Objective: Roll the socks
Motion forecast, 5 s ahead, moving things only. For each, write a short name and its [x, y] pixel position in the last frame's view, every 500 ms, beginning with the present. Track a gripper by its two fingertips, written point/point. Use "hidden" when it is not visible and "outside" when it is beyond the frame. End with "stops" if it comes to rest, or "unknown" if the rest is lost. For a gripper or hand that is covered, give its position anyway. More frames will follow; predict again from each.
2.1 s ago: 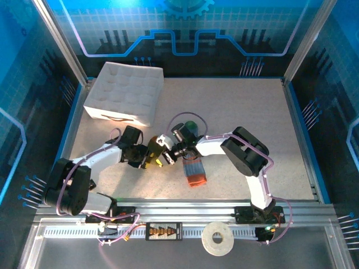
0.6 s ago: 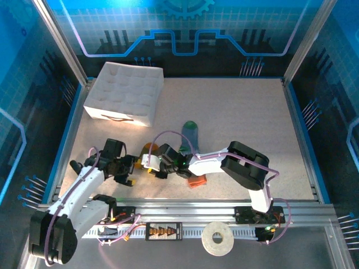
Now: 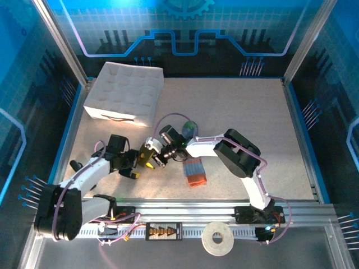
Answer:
olive and brown sock: [146, 155] [146, 154] [145, 161] [144, 161] [142, 160] [141, 161] [144, 159] [145, 159] [145, 159] [144, 159] [141, 159]
robot's left gripper: [137, 170]/[142, 156] [140, 162]/[142, 158] [138, 172]/[139, 168] [138, 172]/[140, 169] [132, 176]/[138, 163] [130, 170]/[135, 156] [134, 167]/[139, 156] [138, 166]/[142, 159] [138, 165]/[141, 159] [138, 164]/[142, 159] [133, 165]/[139, 155]
robot's right gripper: [148, 163]/[149, 162] [151, 165]/[154, 161] [147, 177]/[148, 163] [145, 175]/[145, 166] [145, 170]/[145, 168] [145, 168]/[146, 167] [149, 164]/[150, 163] [149, 164]/[150, 162] [156, 172]/[159, 160] [147, 168]/[147, 159] [146, 163]/[146, 161]

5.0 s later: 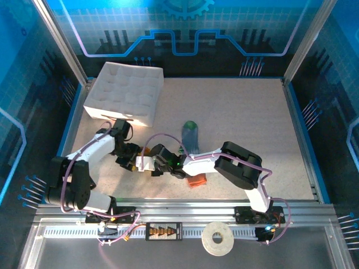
olive and brown sock: [141, 159] [140, 155] [142, 154] stops
robot's left gripper: [133, 165]/[139, 155] [127, 162]/[133, 148] [133, 162]/[138, 149] [133, 159]/[139, 143] [135, 161]/[142, 143] [135, 162]/[142, 145] [134, 160]/[138, 142] [139, 157]/[142, 148] [140, 155]/[142, 150] [140, 155]/[142, 150] [135, 157]/[143, 145]
robot's right gripper: [146, 163]/[146, 161] [146, 161]/[146, 160] [146, 157]/[146, 156] [145, 155]/[146, 155] [146, 155]/[147, 154] [147, 154]/[148, 154] [147, 154]/[147, 154] [147, 154]/[147, 154] [155, 172]/[159, 160] [145, 161]/[148, 150] [145, 156]/[145, 154]

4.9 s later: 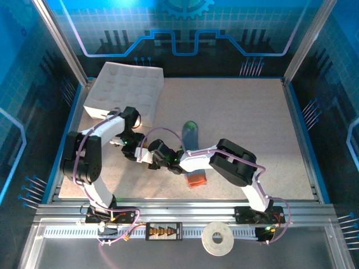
olive and brown sock: [141, 151] [141, 151] [141, 151] [141, 151] [142, 153] [143, 150] [139, 133] hidden hidden hidden hidden
robot's left gripper: [137, 157]/[143, 147] [133, 156]/[141, 139] [134, 160]/[143, 145] [135, 160]/[144, 145] [138, 157]/[141, 151] [136, 154]/[139, 147] [129, 121]/[133, 115] [130, 99]/[136, 96] [135, 106]/[141, 104] [136, 108]/[141, 105] [135, 111]/[144, 107]
robot's right gripper: [145, 155]/[146, 153] [145, 157]/[146, 155] [145, 157]/[146, 155] [145, 157]/[146, 155] [146, 156]/[147, 155] [151, 152]/[157, 142] [173, 122]/[182, 118] [182, 125]/[192, 120] [186, 131]/[196, 126] stops

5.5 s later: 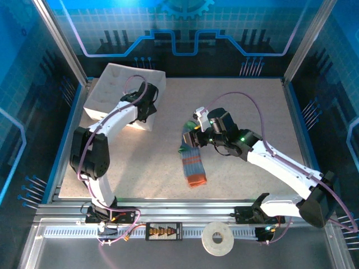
blue sock with orange cuff: [192, 154] [192, 154] [192, 154] [192, 154] [185, 152] [177, 150] [177, 150] [177, 150] [177, 149] [177, 148] [176, 146]
robot's left gripper: [131, 114]/[146, 107] [133, 108]/[138, 105] [135, 112]/[138, 110] [133, 113]/[142, 108] [134, 110]/[146, 99] [140, 135]/[150, 125] [145, 151]/[154, 142] [157, 165]/[164, 157] [159, 166]/[167, 159] [159, 165]/[166, 159] [153, 162]/[160, 155]
robot's right gripper: [185, 133]/[195, 129] [186, 135]/[195, 131] [187, 137]/[196, 133] [188, 140]/[196, 137] [193, 163]/[198, 162] [172, 159]/[178, 160] [176, 151]/[183, 145] [188, 183]/[187, 169] [178, 177]/[177, 171] [176, 173]/[176, 172] [177, 170]/[177, 170]

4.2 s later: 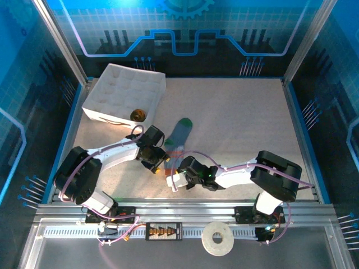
blue sock with orange cuff: [177, 149] [176, 147] [176, 145] [176, 143] [177, 143] [177, 142] [177, 142] [177, 142] [176, 142] [173, 144] [172, 146]
robot's left gripper: [159, 166]/[167, 160] [156, 165]/[164, 158] [153, 161]/[160, 154] [159, 162]/[163, 159] [165, 161]/[168, 159] [166, 161]/[167, 159] [166, 160]/[168, 159] [166, 159]/[168, 158] [160, 158]/[167, 152] [147, 164]/[155, 155] [152, 170]/[158, 159]
robot's right gripper: [178, 173]/[177, 172] [176, 173]/[176, 173] [175, 167]/[176, 167] [174, 164]/[175, 164] [175, 164]/[175, 164] [174, 165]/[178, 162] [181, 173]/[182, 162] [176, 166]/[175, 160] [172, 161]/[172, 160] [168, 167]/[168, 166] [167, 169]/[167, 168]

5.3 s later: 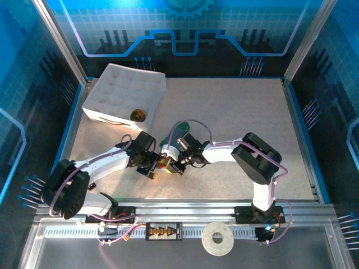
robot's left gripper: [156, 172]/[162, 162] [160, 169]/[160, 168] [160, 171]/[160, 171] [158, 171]/[159, 171] [158, 171]/[159, 171] [157, 172]/[159, 168] [149, 172]/[155, 161] [153, 166]/[157, 159] [156, 164]/[158, 160] [157, 164]/[159, 162] [158, 166]/[159, 164]
robot's right gripper: [166, 169]/[167, 168] [167, 171]/[167, 170] [173, 182]/[174, 173] [168, 173]/[169, 168] [166, 173]/[167, 169] [167, 169]/[167, 168] [166, 166]/[166, 166] [167, 165]/[167, 165] [167, 165]/[167, 165] [174, 170]/[177, 165] [168, 172]/[169, 164]

